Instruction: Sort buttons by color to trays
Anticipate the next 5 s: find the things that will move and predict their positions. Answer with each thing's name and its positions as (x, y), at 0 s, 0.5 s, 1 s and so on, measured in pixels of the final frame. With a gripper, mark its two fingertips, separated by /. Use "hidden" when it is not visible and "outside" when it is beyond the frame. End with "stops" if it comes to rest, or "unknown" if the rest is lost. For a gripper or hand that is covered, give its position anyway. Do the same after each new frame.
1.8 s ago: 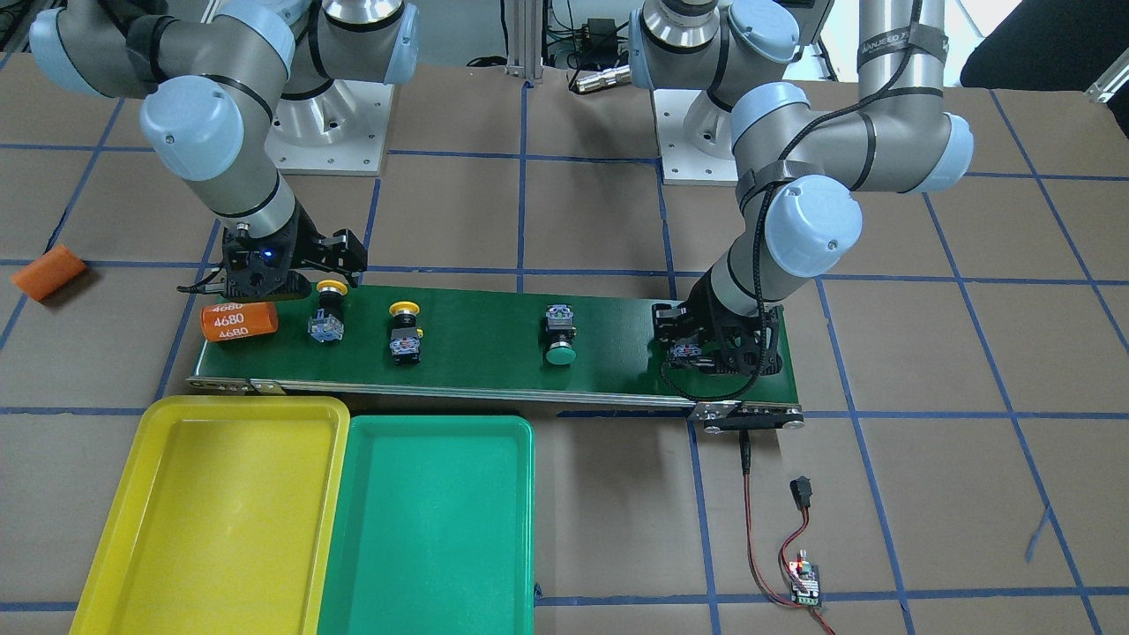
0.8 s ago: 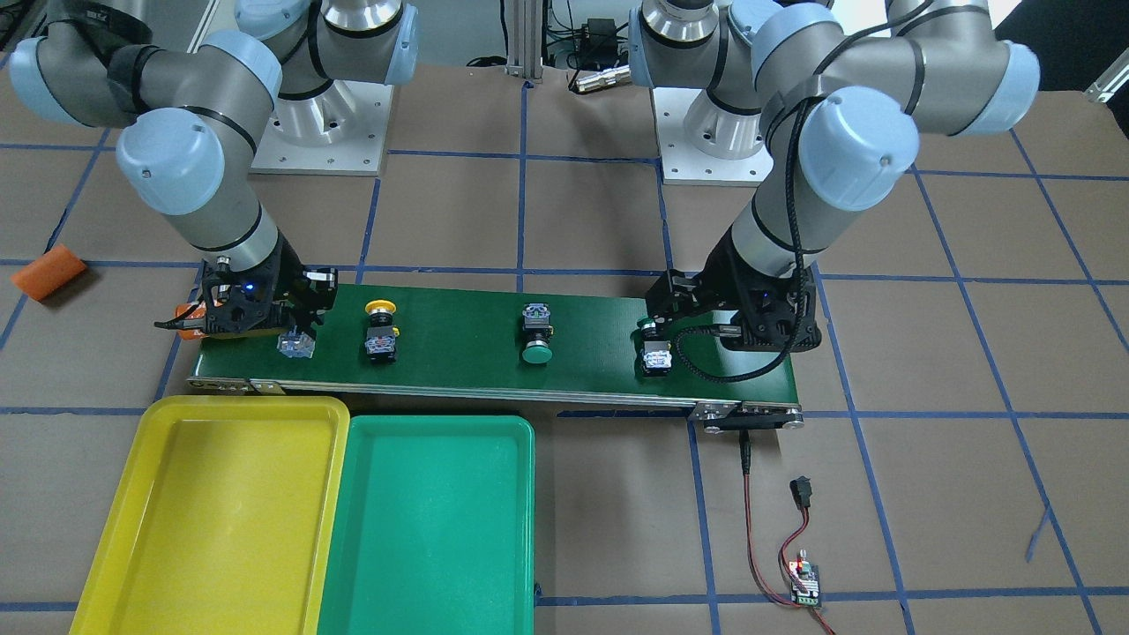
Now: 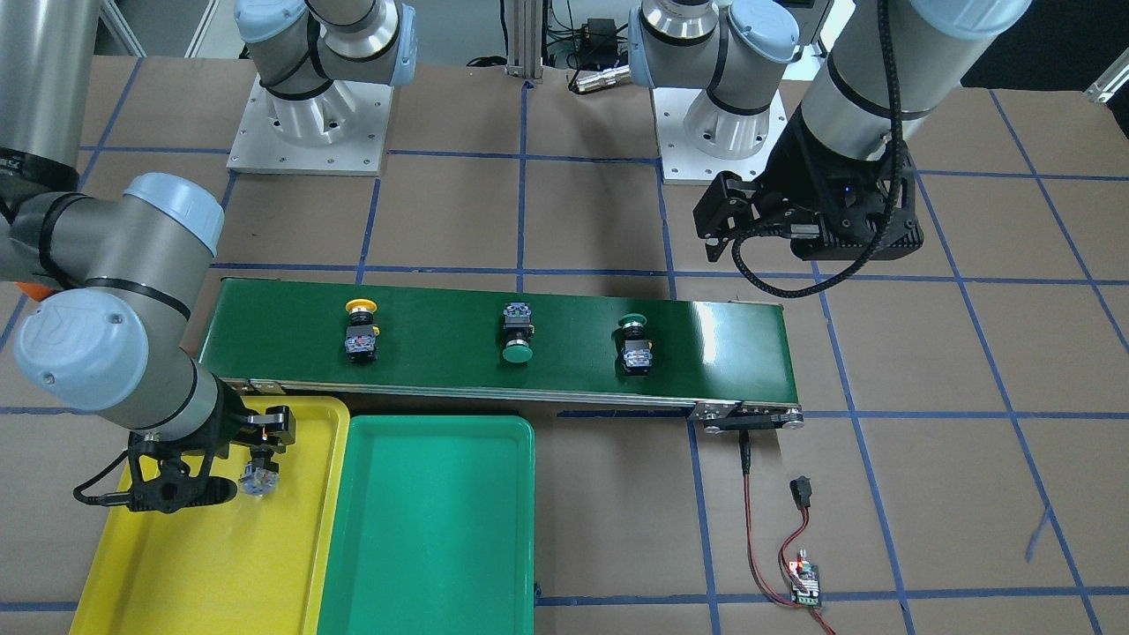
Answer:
yellow push button: (261, 467) (242, 467) (235, 467) (235, 467) (235, 467) hidden hidden (235, 467) stops
yellow push button: (360, 330) (347, 329) (333, 333) (320, 341) (298, 383) (269, 457) (277, 458) stops
green push button: (517, 332) (504, 332) (490, 331) (475, 330) (462, 329) (451, 328) (438, 328) (426, 328) (421, 328) stops
green push button: (633, 344) (622, 344) (608, 343) (594, 343) (580, 342) (569, 340) (557, 340) (544, 340) (532, 340) (519, 339) (506, 339)
robot's left gripper: (800, 242)/(715, 243) (798, 214)/(716, 215) (808, 229)/(725, 231) stops
robot's right gripper: (290, 436)/(224, 443) (314, 372)/(243, 380) (356, 330)/(294, 340) (340, 335)/(311, 339) (316, 391)/(284, 396) (292, 452)/(254, 458) (315, 422)/(241, 435) (352, 355)/(280, 368) (400, 327)/(333, 336) (420, 311)/(357, 320) (422, 310)/(361, 318)

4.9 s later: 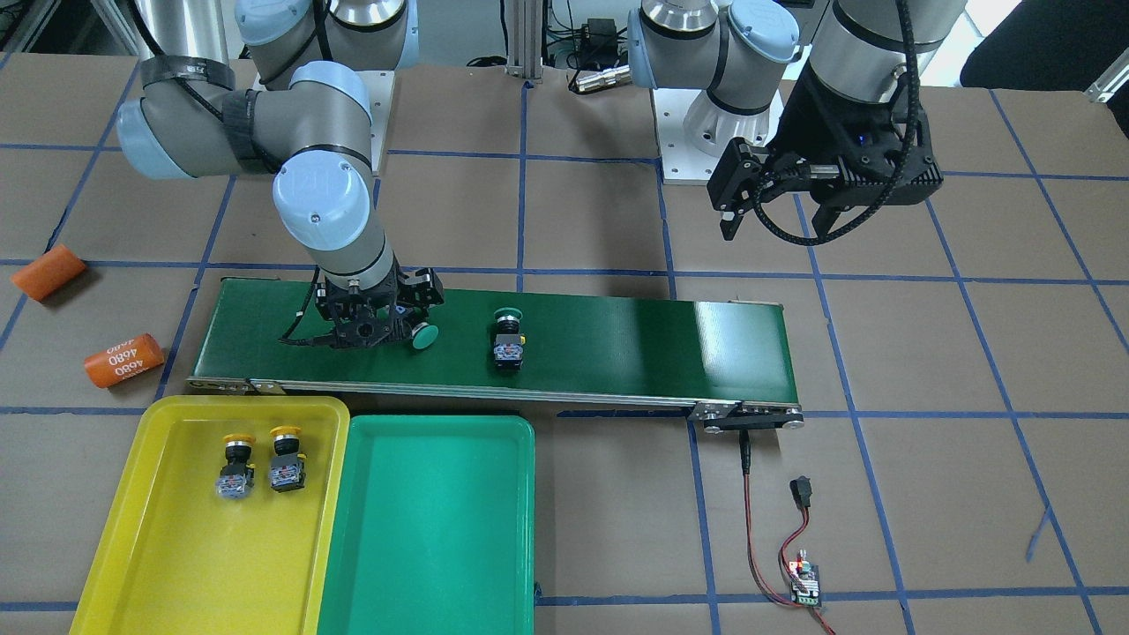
green push button: (413, 328) hidden hidden hidden hidden (430, 473) stops
green push button: (508, 339) (496, 338) (485, 338) (473, 337) (462, 336) (452, 335) hidden hidden hidden (363, 504) (369, 507)
robot's right gripper: (422, 309)/(360, 318) (415, 320)/(369, 326) (392, 347)/(369, 350) (384, 434)/(358, 439) (397, 438)/(340, 449) (420, 354)/(351, 363) (458, 328)/(393, 337) (444, 337)/(411, 342) (399, 386)/(366, 390) (362, 466)/(324, 471) (373, 455)/(294, 464)

